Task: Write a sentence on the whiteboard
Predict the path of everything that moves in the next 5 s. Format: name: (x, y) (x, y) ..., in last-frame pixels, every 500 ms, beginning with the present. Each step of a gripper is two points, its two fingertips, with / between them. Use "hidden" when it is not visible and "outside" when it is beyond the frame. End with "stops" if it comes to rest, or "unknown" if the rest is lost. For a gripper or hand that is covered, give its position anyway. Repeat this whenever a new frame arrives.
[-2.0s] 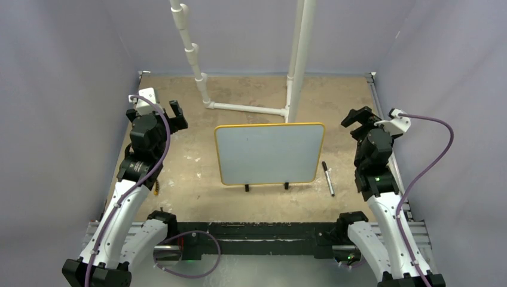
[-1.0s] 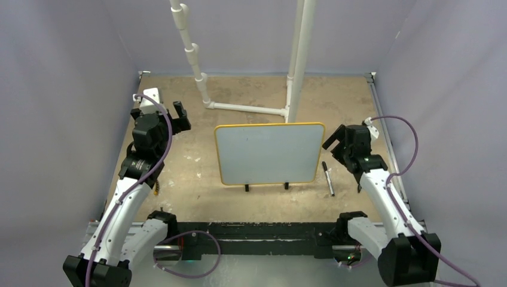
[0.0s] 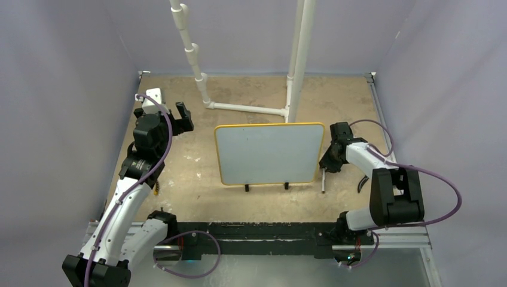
white marker: (324, 177) (325, 168) (340, 138) (337, 119) (300, 138) (264, 145) (252, 144) (249, 143) (247, 138) (249, 136) (250, 142)
black marker cap: (324, 163) hidden hidden (347, 102) (301, 121) (261, 128) (248, 127) (245, 125) (241, 122) (240, 119) (232, 104)
robot's left gripper: (161, 115)/(188, 111) (161, 115)/(188, 111) (160, 116)/(187, 112) (172, 115)/(198, 116) (211, 106)/(229, 116) (244, 114)/(256, 129) (246, 119)/(252, 125) (247, 122)/(250, 125) (244, 117)/(246, 117) (241, 110)/(243, 110) (233, 94)/(235, 94)
robot's right gripper: (322, 167)/(326, 170) (326, 161)/(327, 162) (359, 121)/(359, 121) (335, 105)/(336, 105) (303, 125)/(303, 125) (260, 135)/(260, 134) (247, 134)/(247, 133) (244, 132)/(244, 132) (241, 139)/(247, 128) (243, 141)/(244, 140) (247, 150)/(247, 150)

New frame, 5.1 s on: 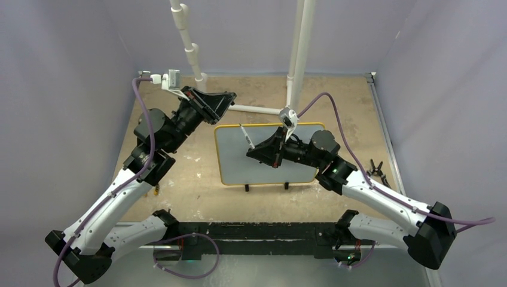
white marker: (250, 143) (252, 145) (259, 145) (263, 149) (263, 152) (252, 145) (242, 135) (231, 126) (231, 121) (228, 111) (227, 107)
black marker cap: (231, 101) (223, 96) hidden (198, 163) stops
robot's left gripper: (232, 92)/(234, 93) (217, 89)/(220, 89) (194, 135)/(197, 134) (197, 163)/(200, 163) (185, 157)/(200, 156) (180, 110)/(198, 112) (210, 110)/(222, 120) (219, 108)/(229, 114) (231, 112)/(232, 113) (225, 103)/(225, 102) (223, 98)/(223, 98)
robot's right gripper: (247, 152)/(247, 151) (249, 154)/(249, 153) (256, 154)/(256, 153) (260, 157)/(260, 157) (261, 162)/(261, 161) (249, 151)/(249, 151) (237, 134)/(237, 134) (228, 134)/(229, 133) (228, 128)/(229, 128) (231, 133)/(242, 122) (228, 119)/(236, 110)

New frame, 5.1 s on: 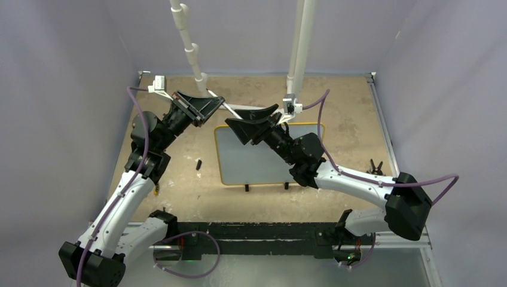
white marker: (227, 106) (225, 105) (228, 105) (231, 104) (242, 108) (258, 127) (247, 153) (243, 152) (240, 150) stops
robot's left gripper: (222, 98)/(222, 97) (220, 98)/(220, 98) (219, 99)/(219, 98) (219, 101)/(221, 98) (210, 114)/(225, 119) (214, 136)/(226, 144) (212, 139)/(220, 143) (214, 136)/(219, 139) stops
robot's right gripper: (226, 119)/(233, 111) (225, 112)/(228, 108) (225, 109)/(226, 108) (225, 109)/(226, 108) (255, 104)/(256, 103) (259, 138)/(260, 137) (251, 155)/(252, 154) (244, 156)/(245, 155) (240, 151)/(242, 150) stops

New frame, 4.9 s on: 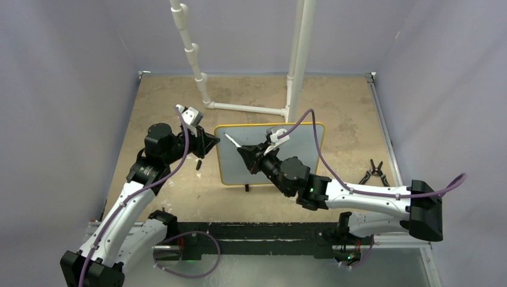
white marker: (238, 146) (239, 149) (242, 147) (243, 146) (241, 149) (241, 152) (241, 156) stops
robot's right gripper: (239, 147)/(241, 147) (240, 150)/(242, 149) (243, 149)/(245, 148) (244, 148)/(246, 147) (242, 150)/(244, 150) (241, 152)/(243, 151) (242, 157)/(243, 156) stops

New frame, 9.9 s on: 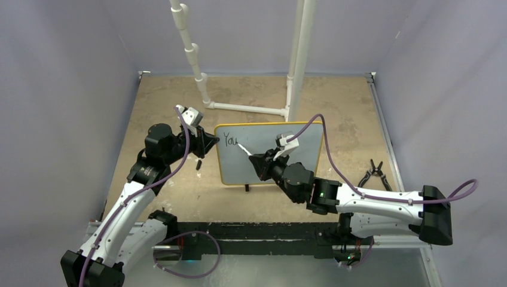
white marker: (251, 155) (254, 154) (256, 150) (254, 148) (256, 151) (255, 152) (258, 152) (260, 154) stops
robot's right gripper: (251, 155)/(253, 154) (253, 156)/(255, 155) (257, 150)/(259, 150) (255, 149)/(257, 148) (257, 150)/(259, 150) (256, 151)/(258, 151) (259, 153)/(261, 152) stops

